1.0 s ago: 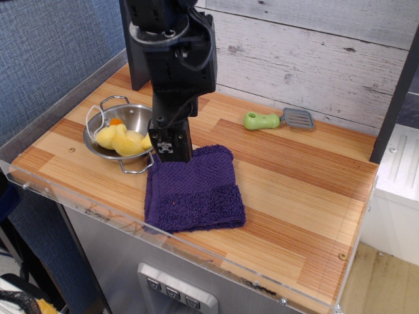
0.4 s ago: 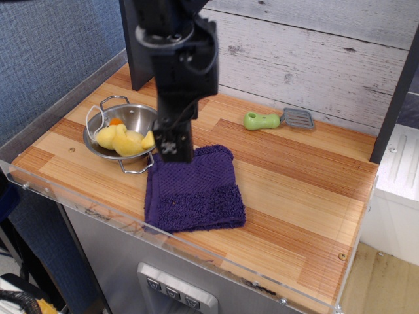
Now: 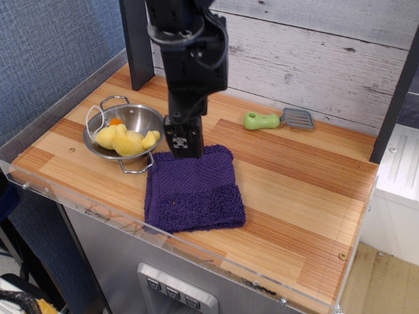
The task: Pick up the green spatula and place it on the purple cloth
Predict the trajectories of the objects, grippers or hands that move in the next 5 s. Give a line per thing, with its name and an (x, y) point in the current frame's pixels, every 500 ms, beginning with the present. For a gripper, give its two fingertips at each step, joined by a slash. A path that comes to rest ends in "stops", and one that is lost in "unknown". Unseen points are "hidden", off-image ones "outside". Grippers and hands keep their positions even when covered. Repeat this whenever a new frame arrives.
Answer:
green-handled spatula: (279, 120) (279, 120) (279, 120) (283, 120) (291, 133) (293, 134) (299, 132) (289, 126) (278, 110) (239, 124) (200, 139)
black robot gripper: (187, 157)/(194, 132) (211, 152)/(217, 128) (236, 147)/(240, 124) (256, 148)/(260, 125) (265, 143)/(268, 122) (266, 141)/(269, 125) (268, 141)/(271, 128) (255, 135)/(258, 121) (239, 121)/(242, 106) (196, 135)/(202, 119) (154, 150)/(162, 132)

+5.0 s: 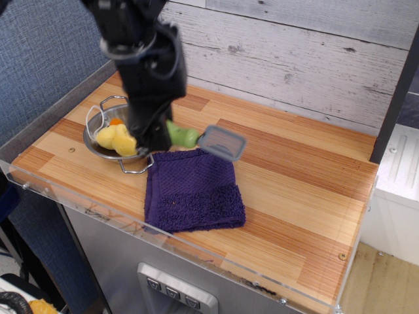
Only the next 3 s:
green-handled spatula: (200, 139) (194, 171) (202, 190) stops
black robot gripper: (154, 150)/(162, 132) (152, 180)/(161, 162) (161, 200)/(168, 181) (165, 202)/(171, 182) (166, 210)/(174, 179) (168, 187)/(175, 159) (162, 132)/(172, 109)

